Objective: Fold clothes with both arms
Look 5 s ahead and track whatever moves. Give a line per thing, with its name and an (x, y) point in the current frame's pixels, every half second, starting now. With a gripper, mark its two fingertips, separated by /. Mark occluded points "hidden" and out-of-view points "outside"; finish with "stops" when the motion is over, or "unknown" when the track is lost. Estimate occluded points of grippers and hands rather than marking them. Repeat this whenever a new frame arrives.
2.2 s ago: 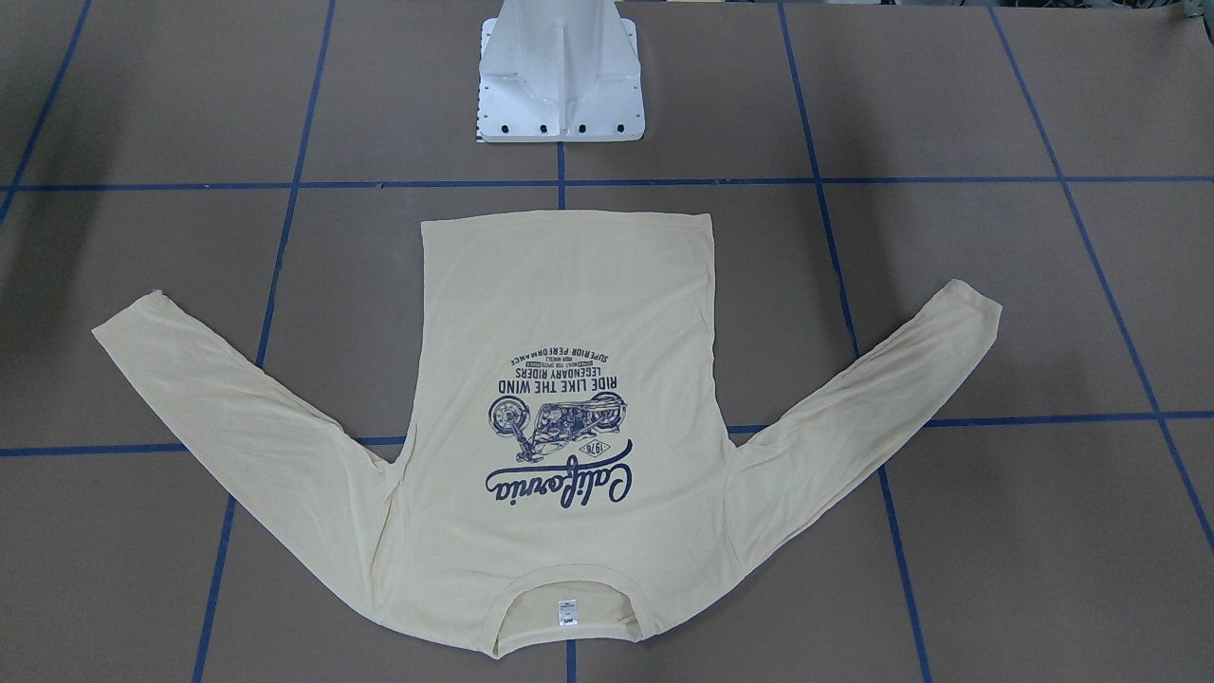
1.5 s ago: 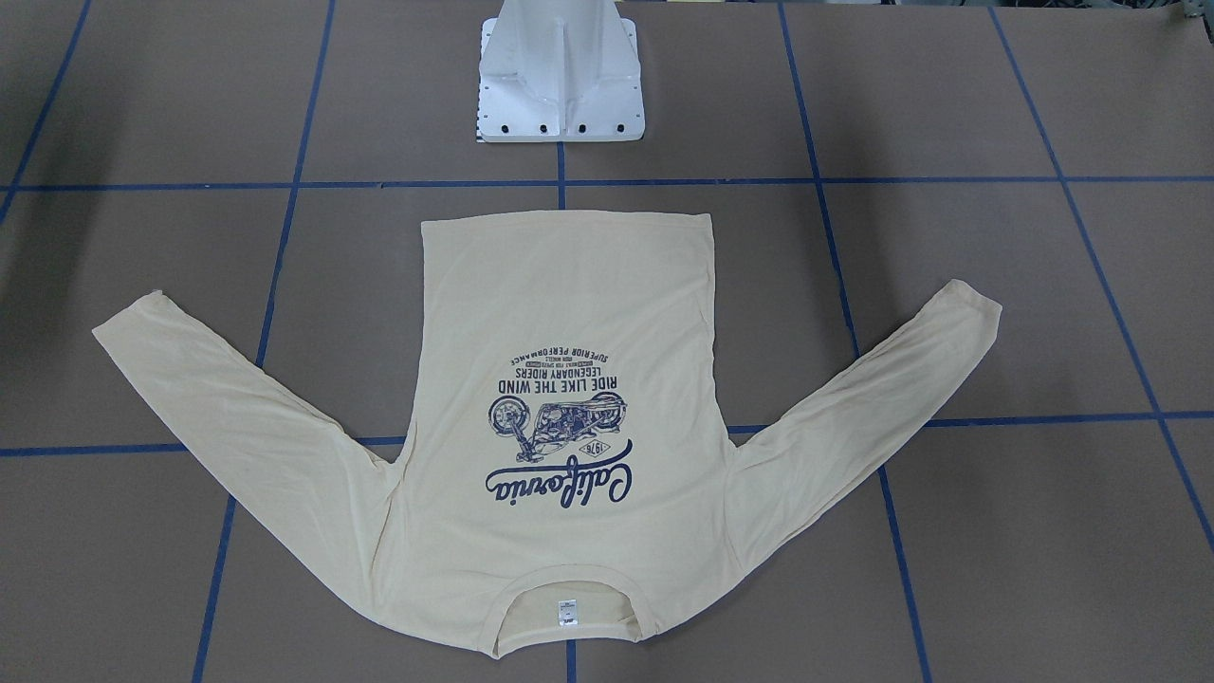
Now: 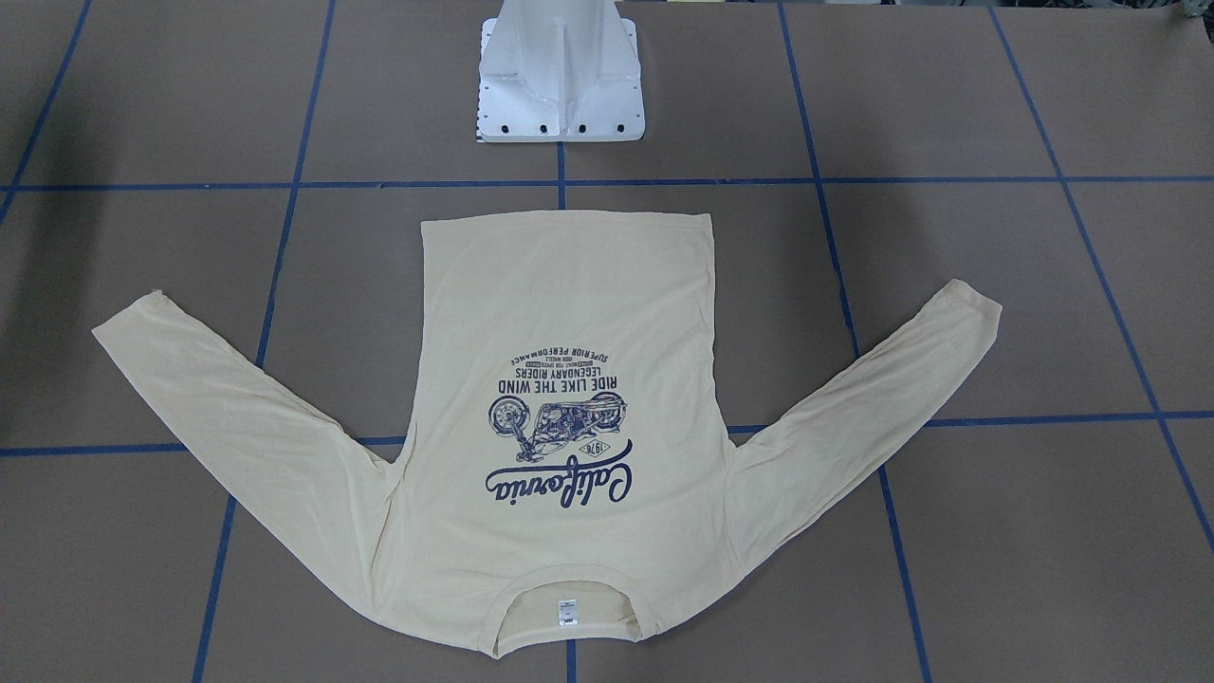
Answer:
robot's right gripper: outside outside outside (23, 267)/outside (133, 291)/(58, 299) (182, 296)/(125, 301) (176, 303)/(129, 306) (174, 303)/(132, 306) (160, 307)/(142, 308) (150, 309)/(149, 309) (180, 345)/(179, 345)

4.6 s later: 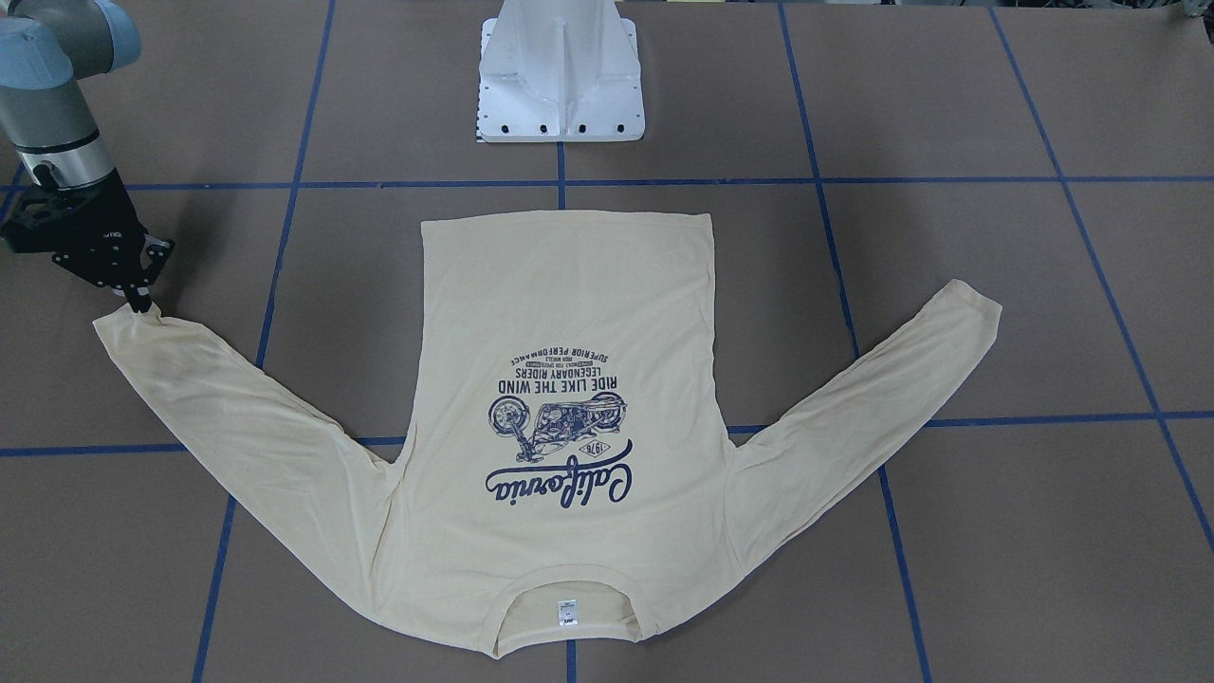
cream long-sleeve printed shirt: (558, 442) (566, 447) (584, 445) (602, 442) (612, 440) stops
robot's left gripper: outside outside outside outside outside outside outside outside (1170, 283)/(1090, 252) (1077, 293)/(1007, 274) (1034, 306)/(969, 294)
robot's right gripper: (147, 311)/(146, 311) (206, 355)/(205, 355) (409, 394)/(408, 395) (622, 438)/(620, 438) (720, 427)/(719, 427) (784, 397)/(766, 395) (842, 382)/(753, 371) (710, 356)/(614, 345) (399, 318)/(301, 328) (133, 284)/(33, 307) (8, 251)/outside

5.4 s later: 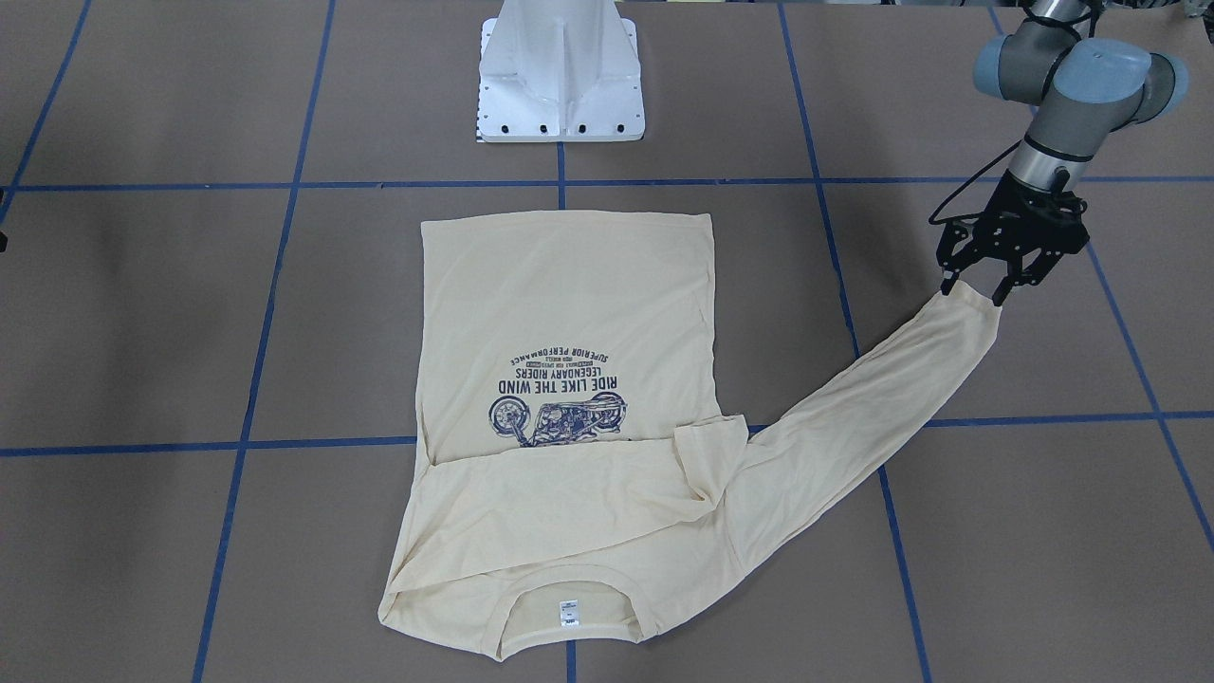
cream long-sleeve printed shirt: (613, 440) (613, 440) (613, 440) (613, 440) (608, 442) (603, 443) (596, 443) (586, 441) (577, 439) stops
robot's left gripper: (995, 304)/(943, 293) (972, 300)/(937, 292) (969, 295)/(938, 288) (961, 293)/(942, 289) (949, 288)/(948, 288) (936, 304)/(935, 303) (812, 346)/(811, 345) (618, 425)/(617, 425) (492, 459)/(490, 459) (450, 442)/(414, 447) (455, 410)/(368, 408)
robot's right gripper: (2, 249)/outside (1, 252)/outside outside outside outside outside outside outside outside outside (20, 271)/outside

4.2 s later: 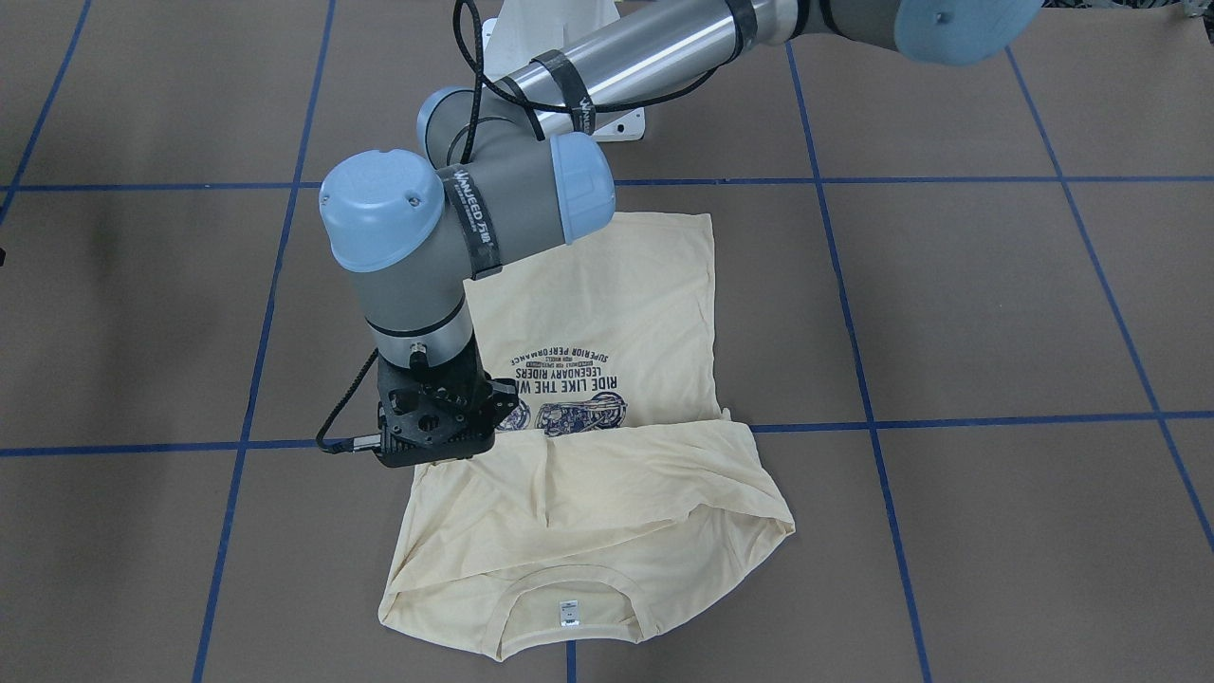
robot's left gripper: (468, 452)/(466, 452) (447, 434)/(387, 441) (493, 398)/(410, 389) (686, 325)/(614, 305) (766, 250)/(700, 237) (724, 215)/(670, 215) (721, 213)/(677, 218) (716, 219)/(686, 222) stops
robot's right gripper: outside (1, 265)/outside (63, 276)/outside (257, 264)/(177, 278) (390, 243)/(321, 250) (411, 239)/(347, 240) (428, 236)/(363, 234) (442, 228)/(377, 227) stops

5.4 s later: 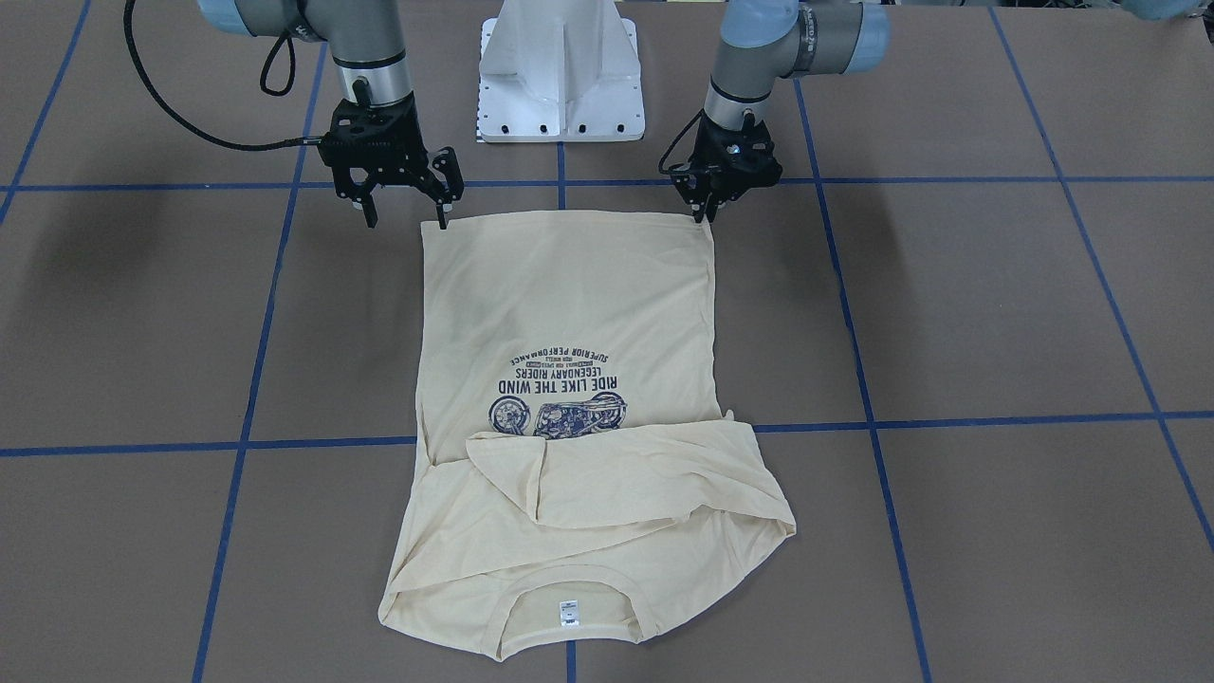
cream long-sleeve printed shirt: (573, 438) (573, 438) (573, 438) (573, 438) (573, 438) (573, 438) (572, 437) (571, 435) (563, 330) (560, 288) (561, 308)
robot's left gripper: (709, 220)/(695, 221) (701, 218)/(700, 218) (699, 216)/(698, 216) (698, 215)/(697, 215) (698, 215)/(697, 215) (697, 214)/(696, 214) (695, 212)/(694, 212) (692, 206)/(691, 206) (688, 111)/(687, 111) (690, 12)/(690, 12) (696, 125)/(695, 125)
robot's right gripper: (442, 227)/(377, 226) (441, 229)/(377, 227) (448, 234)/(390, 233) (439, 237)/(412, 236) (439, 233)/(412, 233) (438, 232)/(416, 232) (434, 233)/(420, 232) (435, 221)/(433, 221) (414, 118)/(413, 119) (390, 12)/(389, 13) (413, 160)/(412, 160)

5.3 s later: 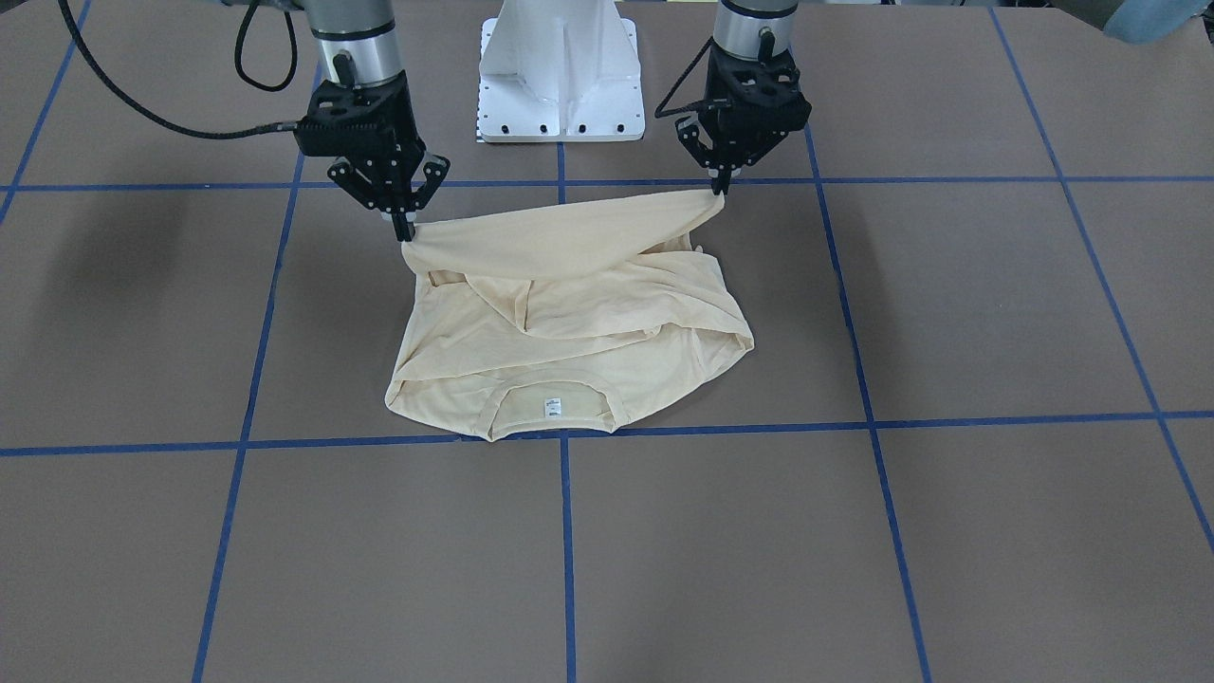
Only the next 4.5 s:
robot's left gripper: (719, 192)/(718, 192) (734, 254)/(733, 255) (737, 326)/(736, 326) (738, 345)/(736, 345) (749, 322)/(700, 318) (751, 264)/(689, 255) (729, 245)/(683, 240) (708, 240)/(684, 237) (699, 235)/(676, 232) (685, 228)/(680, 228)
robot's right gripper: (408, 238)/(407, 238) (399, 291)/(399, 291) (399, 338)/(398, 338) (397, 381)/(392, 380) (409, 381)/(354, 381) (368, 355)/(293, 365) (333, 351)/(259, 365) stops

